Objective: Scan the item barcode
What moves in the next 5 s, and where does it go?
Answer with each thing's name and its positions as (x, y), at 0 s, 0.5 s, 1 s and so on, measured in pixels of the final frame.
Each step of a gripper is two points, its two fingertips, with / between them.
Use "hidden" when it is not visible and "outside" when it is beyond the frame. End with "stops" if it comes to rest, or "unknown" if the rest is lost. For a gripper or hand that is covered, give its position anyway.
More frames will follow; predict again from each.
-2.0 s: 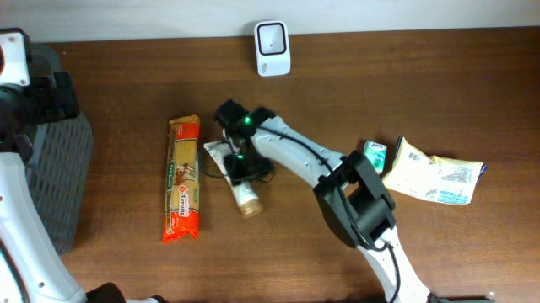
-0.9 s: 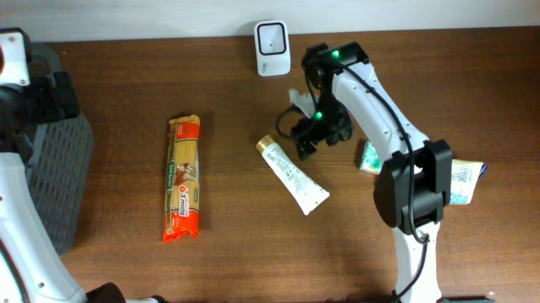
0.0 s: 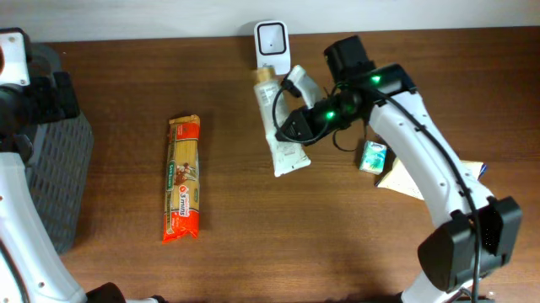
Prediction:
white tube with gold cap: (280, 123) (287, 80) (294, 36) (303, 68) (315, 110) (341, 174) (362, 182) stops
robot's right gripper: (277, 135)/(278, 135) (297, 34)/(297, 34) (302, 40)/(302, 39) (300, 42)/(300, 42) (315, 133)/(316, 133) (334, 188)/(334, 188) (346, 175)/(366, 175) (248, 147)/(270, 141) (192, 175)/(219, 168) (182, 168)/(205, 168) (201, 176)/(201, 176)

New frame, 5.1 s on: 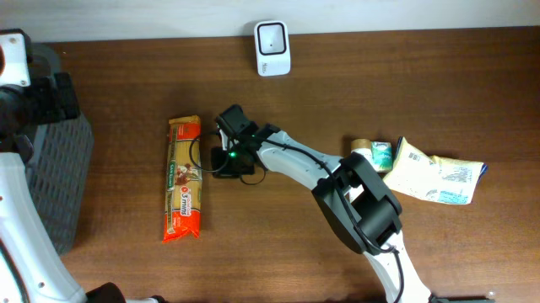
orange spaghetti packet: (183, 178) (183, 178) (179, 185) (177, 189) (212, 177) (278, 156) (281, 161) (268, 172) stops
robot's right gripper: (211, 174)/(211, 174) (177, 152)/(201, 149) (182, 170)/(197, 163) (180, 187)/(210, 170) (206, 178)/(206, 178) (285, 153)/(286, 153) (244, 157)/(265, 142) (263, 176)/(279, 168) (290, 151)/(290, 151) (249, 198)/(265, 182) (269, 199)/(291, 180)

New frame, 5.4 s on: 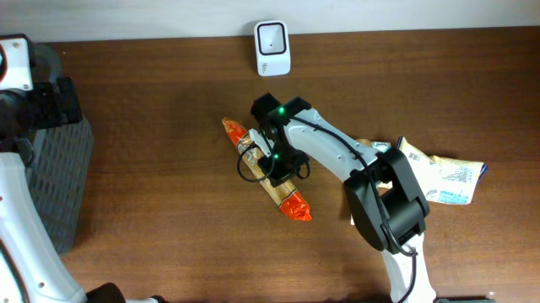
orange spaghetti packet: (267, 170) (280, 116) (293, 61) (300, 36) (290, 52) (297, 155) (330, 165) stops
robot's right gripper: (275, 181)/(277, 180) (298, 139)/(298, 139) (307, 31)/(310, 29) (313, 45)/(314, 44) (304, 58)/(305, 56) (304, 171)/(306, 170) (318, 131)/(359, 129) (386, 148)/(446, 131) (411, 149)/(472, 140) (365, 187)/(408, 179) (365, 187)/(408, 179)

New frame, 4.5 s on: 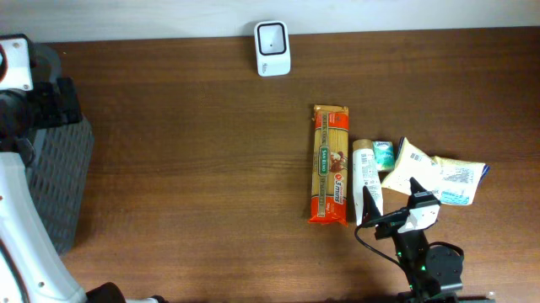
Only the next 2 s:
robot's left gripper: (13, 102)/(74, 94) (13, 102)/(74, 94) (50, 97)/(116, 100) (127, 178)/(177, 182) (134, 190)/(181, 194)

